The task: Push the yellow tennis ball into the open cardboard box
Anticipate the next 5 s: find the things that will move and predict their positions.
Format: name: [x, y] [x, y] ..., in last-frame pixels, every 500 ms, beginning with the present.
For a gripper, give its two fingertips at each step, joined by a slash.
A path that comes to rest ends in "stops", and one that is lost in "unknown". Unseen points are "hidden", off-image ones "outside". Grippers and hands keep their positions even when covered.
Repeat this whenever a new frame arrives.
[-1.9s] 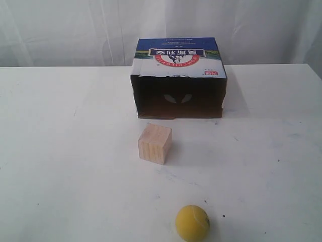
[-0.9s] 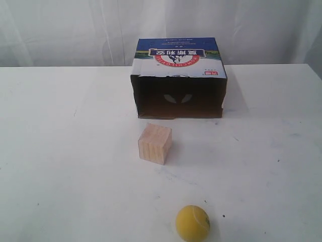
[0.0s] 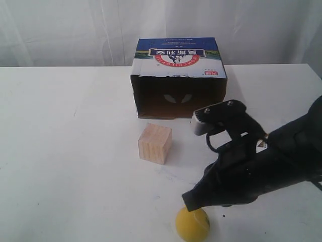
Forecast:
yellow tennis ball: [193, 223] [193, 225] [190, 216] [188, 207] [189, 200] [197, 194] [212, 181] [220, 171] [217, 164] [215, 158] [211, 151]
robot's right gripper: [196, 194]/[196, 194] [188, 215]/[189, 215] [190, 215]/[190, 215] [190, 162]/[190, 162] [182, 193]/[182, 193] [201, 177]/[201, 177] [216, 161]/[216, 161] [217, 167]/[217, 167] [207, 154]/[207, 154] [213, 131]/[213, 131] [214, 152]/[214, 152]

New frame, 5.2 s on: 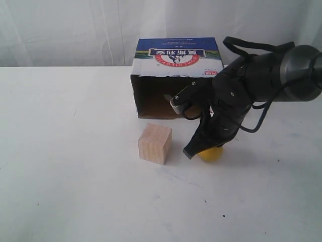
yellow tennis ball: [210, 149] [203, 139] [200, 124] hidden hidden hidden hidden [169, 77] [160, 83] [165, 80] [169, 77]
robot's right gripper: [210, 147]/[210, 147] [202, 112]/[202, 112] [203, 138]/[203, 138] [198, 125]/[198, 125] [199, 87]/[199, 87] [203, 120]/[203, 120] [215, 136]/[215, 136] [229, 137]/[229, 137] [264, 167]/[264, 167] [316, 177]/[316, 177] outside

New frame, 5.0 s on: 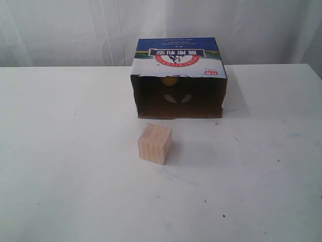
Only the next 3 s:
yellow tennis ball: [169, 77] [172, 76] [170, 77] [162, 83] [155, 82] [163, 79] [168, 74]

